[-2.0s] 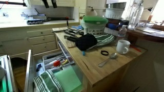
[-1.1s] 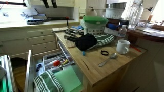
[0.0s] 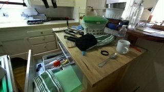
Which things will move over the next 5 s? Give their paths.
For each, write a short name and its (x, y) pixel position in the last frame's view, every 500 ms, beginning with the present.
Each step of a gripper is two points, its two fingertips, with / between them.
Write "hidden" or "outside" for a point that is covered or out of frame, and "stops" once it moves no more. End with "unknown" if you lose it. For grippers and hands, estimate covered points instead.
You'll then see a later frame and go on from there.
gripper: (56, 8)/(48, 8) (56, 8)/(48, 8) (56, 8)/(48, 8) (53, 10)/(46, 11) (31, 24)/(30, 24) (17, 32)/(17, 29) (17, 36)/(14, 31) (26, 37)/(24, 33) (33, 42)/(31, 40) (33, 50)/(32, 49) (33, 52)/(32, 50)

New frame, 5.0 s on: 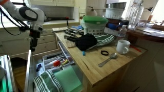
gripper: (33, 52)/(32, 50) (43, 47)/(42, 46) (45, 53)/(43, 51) (42, 64)/(39, 61) (40, 68)/(36, 65) (39, 69)/(35, 66) (38, 70)/(34, 67) stops

